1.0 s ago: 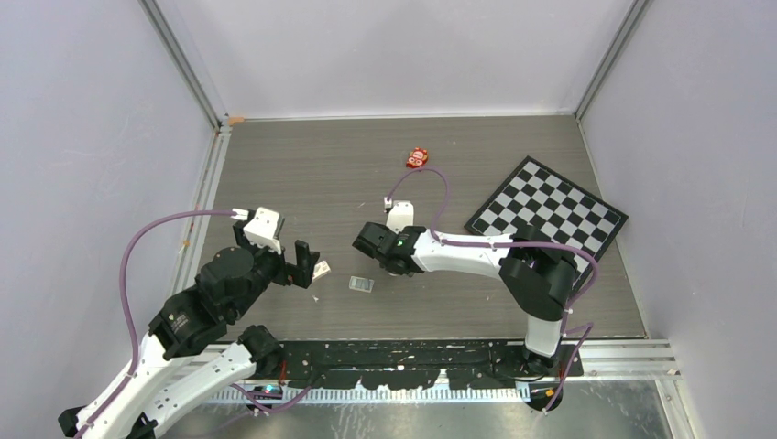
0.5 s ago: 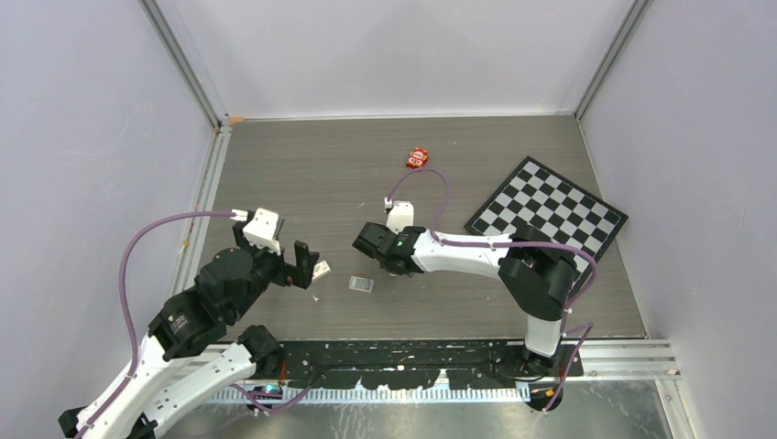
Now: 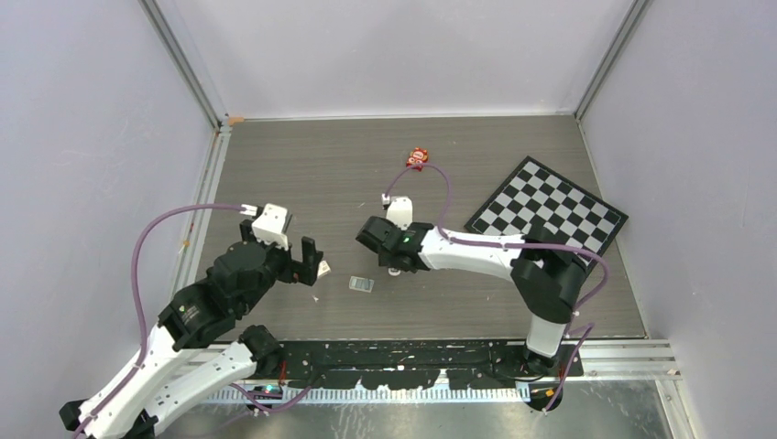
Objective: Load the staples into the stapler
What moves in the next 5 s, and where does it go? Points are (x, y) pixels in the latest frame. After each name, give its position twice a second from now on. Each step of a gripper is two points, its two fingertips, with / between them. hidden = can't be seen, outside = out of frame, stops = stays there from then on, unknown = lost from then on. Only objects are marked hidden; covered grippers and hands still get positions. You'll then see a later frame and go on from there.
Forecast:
robot's left gripper: (284, 239)/(323, 251) (330, 246)/(360, 251) (361, 251)/(383, 253) (372, 252)/(388, 252) (382, 246)/(395, 246) (389, 247)/(398, 248) (390, 246)/(398, 247) (383, 248)/(394, 248) (369, 247)/(384, 247) (362, 244)/(378, 243) (374, 257)/(384, 257)
robot's right gripper: (389, 254)/(403, 253) (415, 208)/(423, 209) (401, 210)/(408, 210) (398, 210)/(405, 210) (396, 208)/(403, 208) (393, 208)/(400, 208) (389, 211)/(394, 211) (388, 215)/(393, 215) (403, 215)/(411, 216) (393, 232)/(402, 232) (390, 251)/(399, 251)

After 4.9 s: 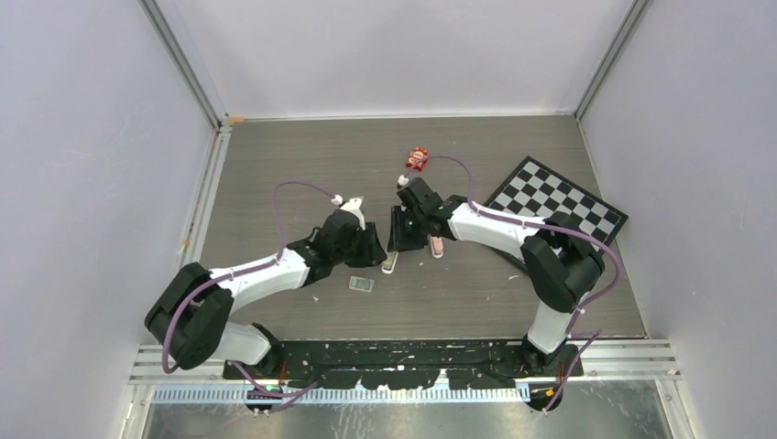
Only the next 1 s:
robot's left gripper: (373, 255)/(385, 255) (378, 258)/(387, 257) (354, 217)/(376, 218)
robot's right gripper: (390, 248)/(399, 249) (390, 251)/(400, 251) (409, 219)/(445, 219)

